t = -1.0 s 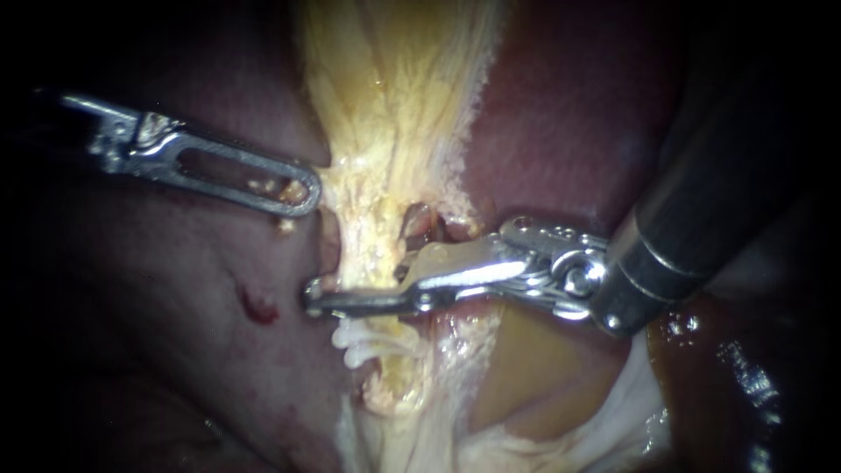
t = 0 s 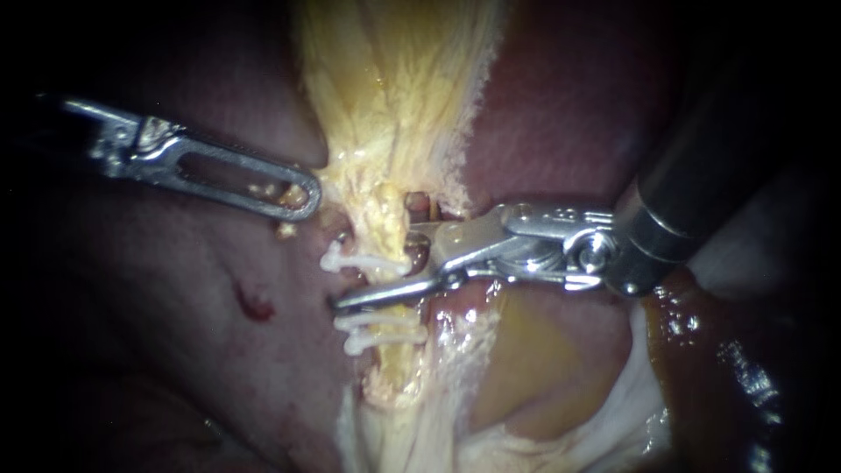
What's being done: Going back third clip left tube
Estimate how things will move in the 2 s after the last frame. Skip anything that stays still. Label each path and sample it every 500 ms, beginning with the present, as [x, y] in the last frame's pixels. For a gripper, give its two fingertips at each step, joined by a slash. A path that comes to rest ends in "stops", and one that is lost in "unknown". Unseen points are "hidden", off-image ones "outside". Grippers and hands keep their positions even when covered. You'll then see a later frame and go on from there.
white surgical clip: [364, 263] [361, 271] [367, 274] [379, 273] [390, 272]
yellowish tube (cystic duct): [389, 292] [384, 295] [388, 296] [398, 295] [407, 294]
left gripper: [319, 197]/[313, 200] [317, 197]/[312, 200] [333, 199]/[328, 202] [361, 203]/[355, 206] [389, 206]/[382, 210]
right gripper: [334, 305]/[352, 238] [414, 309]/[415, 234] [463, 310]/[457, 230] [490, 307]/[485, 225] [518, 304]/[513, 221]

